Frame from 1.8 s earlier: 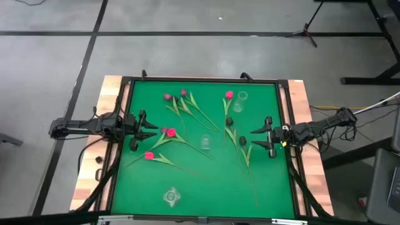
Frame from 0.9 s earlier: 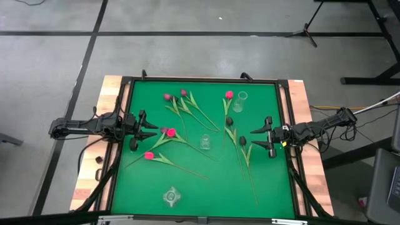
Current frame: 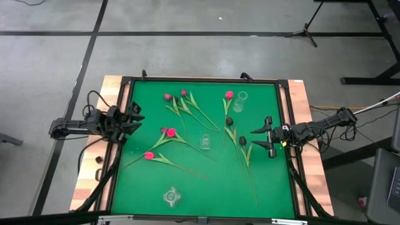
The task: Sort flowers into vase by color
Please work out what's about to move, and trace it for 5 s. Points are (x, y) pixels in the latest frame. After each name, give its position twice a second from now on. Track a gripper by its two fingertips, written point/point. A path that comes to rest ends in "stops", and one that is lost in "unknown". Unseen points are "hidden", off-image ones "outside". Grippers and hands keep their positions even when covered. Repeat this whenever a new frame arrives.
bright pink tulip: (156, 144) (156, 144) (156, 144) (156, 144) (156, 144) (156, 144) (156, 144) (156, 144) (164, 135) (191, 100) (218, 77)
robot's left gripper: (144, 118)/(142, 124) (144, 118)/(140, 123) (146, 116)/(142, 119) (157, 126)/(159, 129) (158, 134)/(160, 138) (161, 137)/(163, 142) (161, 140)/(163, 144) (163, 142)/(163, 143) (172, 129)/(172, 129) (204, 86)/(204, 86) (224, 71)/(224, 71)
robot's right gripper: (251, 142)/(250, 134) (253, 141)/(252, 133) (253, 132)/(252, 125) (253, 128)/(253, 122) (253, 128)/(253, 121) (253, 128)/(253, 122) (252, 128)/(253, 122) (252, 129)/(253, 122) (252, 129)/(253, 122) (253, 124)/(254, 118) (253, 124)/(254, 118)

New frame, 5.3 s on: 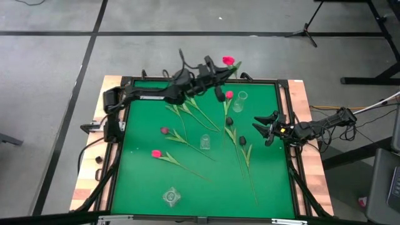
bright pink tulip: (233, 72) (240, 75) (239, 76) (239, 80) (239, 82) stops
robot's left gripper: (237, 68)/(237, 68) (242, 70)/(242, 70) (241, 70)/(242, 71) (237, 69)/(239, 72) (236, 72)/(238, 76) (233, 67)/(236, 70) (233, 71)/(236, 74) (229, 79)/(234, 86) (220, 97)/(227, 102) (222, 108)/(229, 112) (224, 107)/(231, 111)

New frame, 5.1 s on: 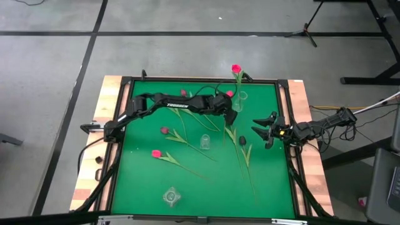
bright pink tulip: (226, 111) (226, 111) (224, 110) (225, 111) (224, 104) (221, 98) (216, 94) (212, 96) (212, 108) (212, 121) (212, 124)
robot's left gripper: (224, 107)/(231, 111) (223, 111)/(230, 115) (223, 113)/(225, 114) (226, 110)/(226, 110) (226, 96)/(226, 96) (221, 96)/(221, 96) (214, 90)/(214, 90) (217, 86)/(217, 86) (214, 96)/(214, 96) (211, 105)/(215, 110) (213, 118)/(217, 124)

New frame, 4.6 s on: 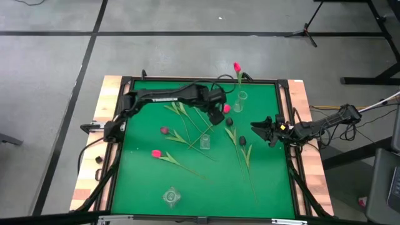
bright pink tulip: (212, 123) (212, 124) (211, 125) (211, 125) (215, 121) (217, 121) (227, 106) (240, 87) (254, 68) (248, 64) (240, 66)
mauve tulip: (176, 111) (176, 111) (176, 111) (176, 111) (168, 100) (166, 97) stops
robot's left gripper: (211, 106)/(215, 112) (212, 120)/(216, 126) (210, 122)/(213, 127) (210, 124)/(211, 127) (213, 124)/(213, 124) (214, 125)/(214, 125) (213, 123)/(213, 123) (225, 105)/(225, 105) (253, 75)/(253, 75) (254, 72)/(254, 72) (238, 66)/(238, 66)

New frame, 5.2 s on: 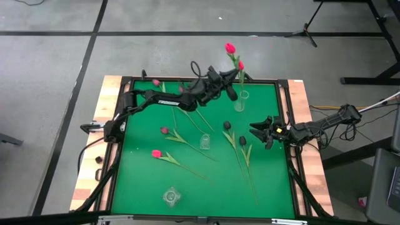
bright pink tulip: (238, 67) (239, 69) (239, 76) (239, 82) (239, 87) stops
bright pink tulip: (175, 162) (175, 162) (175, 162) (175, 162) (175, 162) (175, 162) (175, 162) (175, 162) (175, 162) (175, 160) (176, 154)
robot's left gripper: (239, 70)/(239, 70) (241, 72)/(241, 72) (245, 76)/(245, 76) (244, 79)/(247, 83) (237, 79)/(241, 85) (214, 82)/(219, 88) (186, 113)/(187, 121) (177, 148)/(175, 156) (171, 157)/(169, 164) (170, 155)/(169, 159) (166, 153)/(166, 153)

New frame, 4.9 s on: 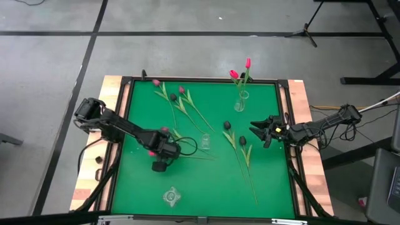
bright pink tulip: (175, 155) (178, 150) (192, 130) (219, 116) (226, 119) (227, 122) (228, 124) stops
robot's left gripper: (167, 153)/(167, 154) (173, 150)/(172, 150) (185, 126)/(185, 126) (217, 108)/(217, 108) (223, 111)/(223, 111) (225, 114)/(225, 114) (226, 117)/(226, 117) (227, 118)/(227, 118) stops
robot's right gripper: (249, 128)/(251, 123) (250, 128)/(251, 123) (257, 122)/(258, 115) (243, 128)/(245, 121) (235, 125)/(238, 118) (231, 132)/(233, 124) (240, 140)/(240, 132) (233, 147)/(233, 139) (232, 146)/(231, 138) (229, 147)/(229, 139) (230, 143)/(230, 143)

